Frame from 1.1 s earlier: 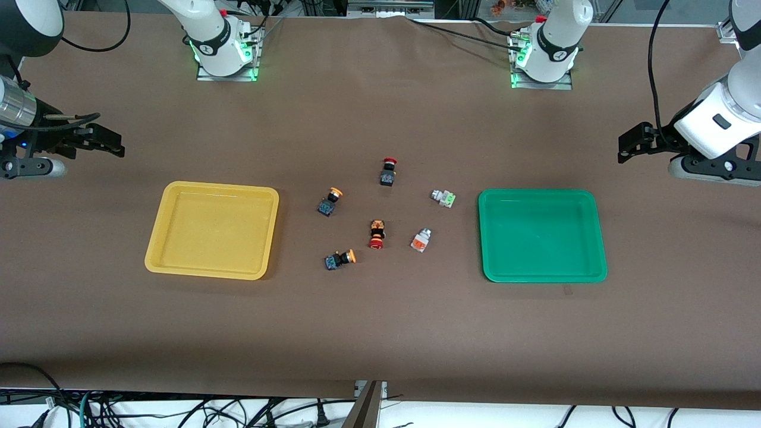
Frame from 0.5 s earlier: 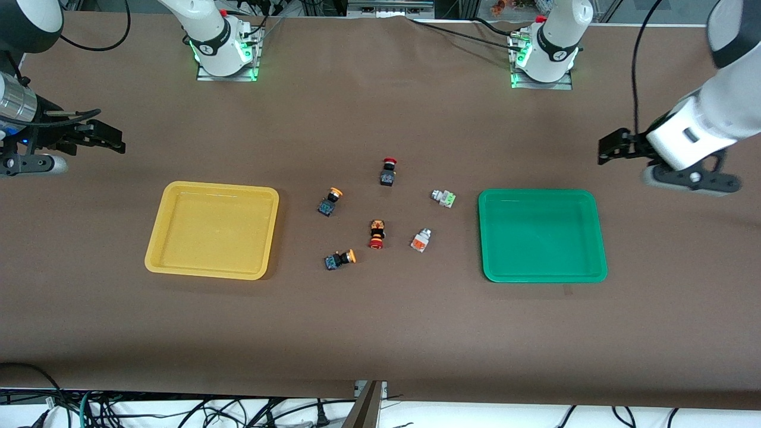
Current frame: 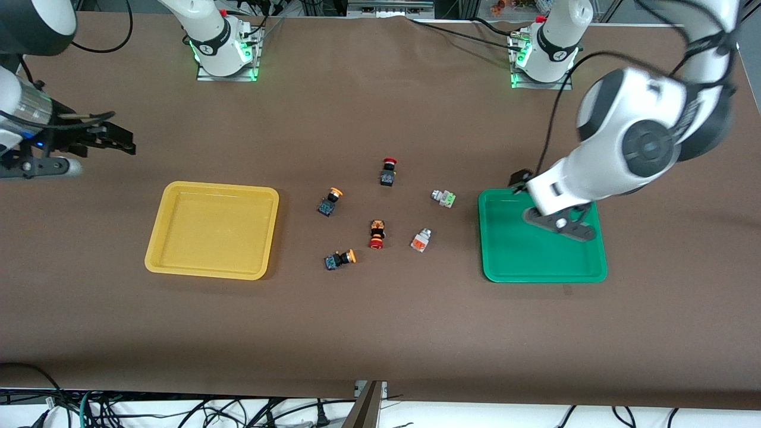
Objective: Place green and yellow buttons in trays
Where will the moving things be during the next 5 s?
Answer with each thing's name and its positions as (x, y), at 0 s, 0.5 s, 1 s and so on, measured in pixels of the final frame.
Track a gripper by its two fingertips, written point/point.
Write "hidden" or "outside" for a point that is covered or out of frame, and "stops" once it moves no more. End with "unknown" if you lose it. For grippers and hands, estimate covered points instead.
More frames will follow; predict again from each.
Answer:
yellow-capped black button: (329, 201) (329, 201) (329, 201) (329, 201) (328, 203) (314, 207) (258, 206) hidden hidden hidden (233, 207)
white and orange button: (421, 240) hidden hidden hidden hidden hidden hidden (521, 227) stops
robot's left gripper: (517, 191)/(555, 204) (424, 230)/(456, 246) (403, 232)/(430, 248) (408, 238)/(424, 247) (460, 233)/(473, 240) (517, 233)/(530, 240) (499, 218)/(530, 231) (442, 199)/(474, 192) (435, 213)/(456, 191) (435, 208)/(453, 185) (436, 205)/(446, 192)
robot's right gripper: (92, 154)/(135, 152) (183, 188)/(220, 190) (255, 200)/(283, 217) (308, 193)/(332, 212) (322, 191)/(344, 207) (315, 206)/(326, 215) (231, 199)/(245, 205) (207, 202)/(221, 207) (207, 205)/(238, 214) (260, 225)/(283, 247) (316, 248)/(321, 277)

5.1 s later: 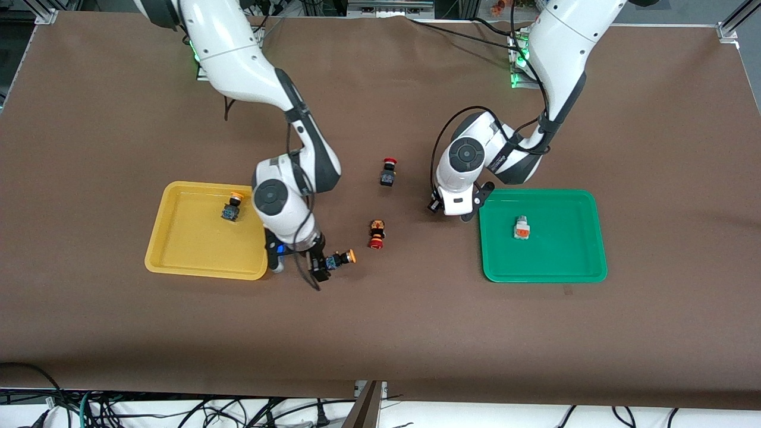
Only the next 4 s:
yellow-capped black button: (340, 259) (340, 259) (340, 259) (301, 245) (256, 228) (249, 222) stops
robot's left gripper: (437, 205)/(445, 194) (467, 199)/(478, 188) (546, 228)/(558, 220) (545, 237)/(562, 227) (556, 232)/(591, 214) (589, 197)/(636, 195) (604, 157)/(653, 160) (600, 164)/(647, 166) (599, 166)/(647, 168)
robot's right gripper: (323, 247)/(328, 276) (327, 248)/(332, 276) (330, 253)/(335, 273) (296, 250)/(302, 262) (243, 227)/(253, 237) (238, 222)/(250, 232) (224, 222)/(250, 243) (182, 205)/(216, 225) (96, 162)/(136, 176)

